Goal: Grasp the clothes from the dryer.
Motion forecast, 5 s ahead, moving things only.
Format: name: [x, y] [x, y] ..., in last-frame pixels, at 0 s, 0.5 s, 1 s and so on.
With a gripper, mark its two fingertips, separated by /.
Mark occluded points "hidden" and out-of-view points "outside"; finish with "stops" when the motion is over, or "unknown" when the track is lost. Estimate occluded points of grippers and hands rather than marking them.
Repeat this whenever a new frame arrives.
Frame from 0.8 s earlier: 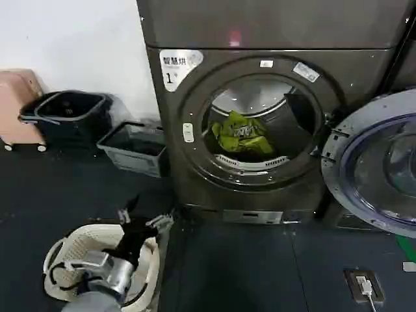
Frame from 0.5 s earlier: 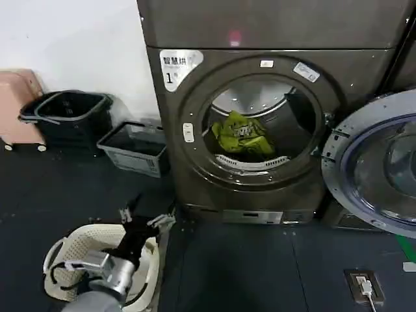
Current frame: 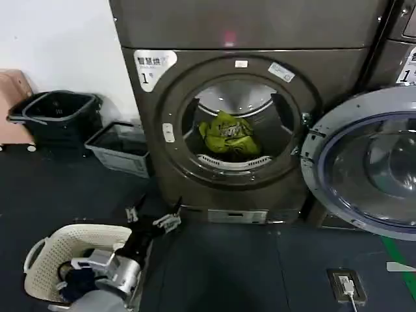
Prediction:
olive green garment: [229, 135] [218, 135] [209, 135] [200, 135] [196, 137] [195, 144] [193, 152] [190, 163] [186, 177] [185, 186] [185, 186]
robot's left gripper: [153, 200]/[179, 203] [154, 199]/[180, 203] [154, 200]/[181, 203] [152, 194]/[179, 198] [153, 191]/[180, 196] [153, 192]/[180, 197] [154, 192]/[181, 197] [154, 192]/[181, 196] [155, 192]/[182, 197] [156, 176]/[182, 180] [170, 143]/[191, 144]

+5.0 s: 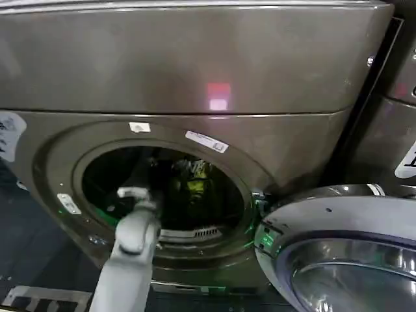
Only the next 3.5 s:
olive green garment: [185, 186] [185, 186] [188, 186] [189, 186] [191, 186] [191, 184] [191, 181] [191, 177]
robot's left gripper: [170, 143]/[191, 144] [184, 128]/[202, 131] [209, 149]/[219, 163] [193, 163]/[195, 180] [187, 177]/[189, 193] [190, 188]/[190, 188] [206, 170]/[206, 170] [205, 129]/[205, 129]

